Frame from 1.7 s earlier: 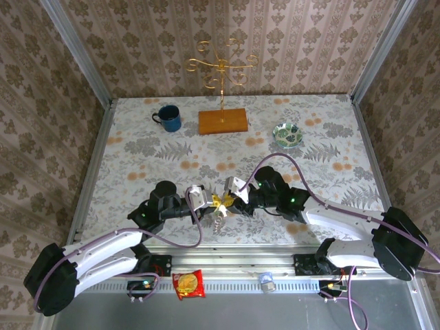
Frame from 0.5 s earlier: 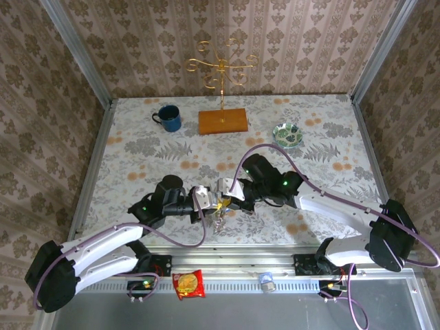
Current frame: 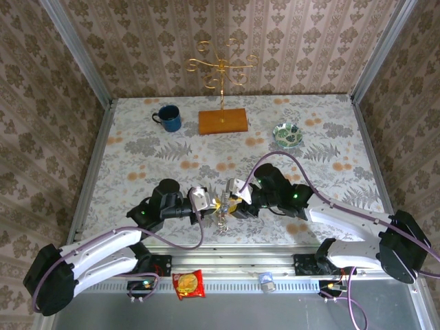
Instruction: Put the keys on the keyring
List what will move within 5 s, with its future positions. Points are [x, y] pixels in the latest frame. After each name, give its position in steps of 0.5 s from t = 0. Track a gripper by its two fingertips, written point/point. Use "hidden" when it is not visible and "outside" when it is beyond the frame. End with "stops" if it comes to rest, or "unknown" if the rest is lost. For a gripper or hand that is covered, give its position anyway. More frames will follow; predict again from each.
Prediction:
robot's right gripper: [228, 210]/[230, 199] [225, 207]/[226, 201] [228, 206]/[228, 206] [227, 207]/[228, 203] [227, 204]/[228, 198] [225, 204]/[225, 199] [224, 203]/[224, 203] [222, 200]/[222, 199] [230, 207]/[231, 198] [224, 204]/[226, 196] [228, 203]/[229, 195]

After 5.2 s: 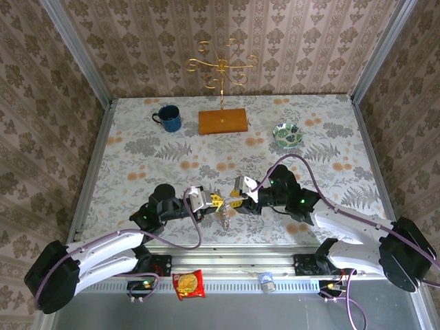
robot's right gripper: [230, 204]/[231, 196] [227, 205]/[228, 200] [226, 204]/[226, 200] [226, 204]/[226, 203] [224, 204]/[224, 203] [229, 208]/[229, 199] [227, 208]/[228, 199] [228, 202]/[229, 194] [226, 204]/[226, 199] stops

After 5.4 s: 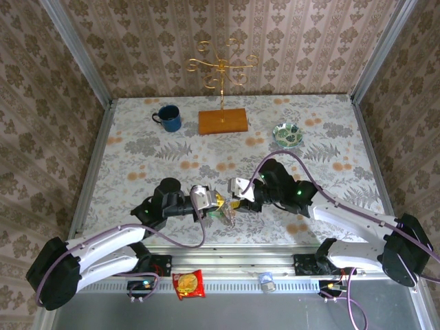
robot's right gripper: [231, 204]/[232, 194] [230, 205]/[231, 196] [228, 206]/[228, 199] [227, 205]/[228, 199] [228, 203]/[228, 203] [227, 203]/[227, 202] [227, 205]/[227, 204] [227, 206]/[226, 201] [232, 206]/[233, 196] [232, 211]/[233, 200] [228, 205]/[229, 200]

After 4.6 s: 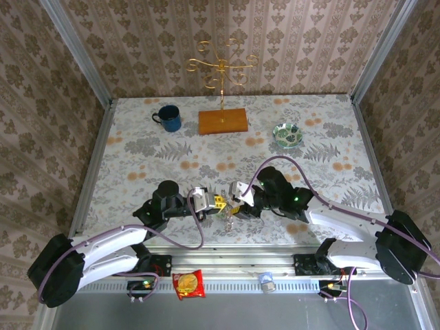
large flat metal keyring: [227, 210] [227, 210] [226, 209] [227, 209] [230, 207] [213, 207] [191, 212] [201, 208] [211, 203] stops
key with green tag: [221, 214] [221, 214] [219, 214] [219, 214] [221, 216] [217, 217] [189, 227] [185, 228] [190, 220] stops
robot's left gripper: [226, 203]/[226, 203] [226, 203]/[226, 203] [225, 202]/[225, 202] [224, 201]/[224, 201] [206, 182]/[215, 197] [146, 166]/[166, 169] [128, 170]/[149, 169] [143, 167]/[163, 168] [151, 166]/[170, 168] [149, 160]/[172, 163] [132, 158]/[158, 157]
robot's right gripper: [231, 210]/[233, 200] [228, 204]/[228, 201] [229, 203]/[230, 202] [231, 202]/[231, 202] [235, 198]/[235, 197] [210, 202]/[210, 201] [189, 206]/[189, 205] [217, 190]/[218, 190] [235, 189]/[235, 188] [254, 172]/[260, 161] [295, 165]/[311, 163]

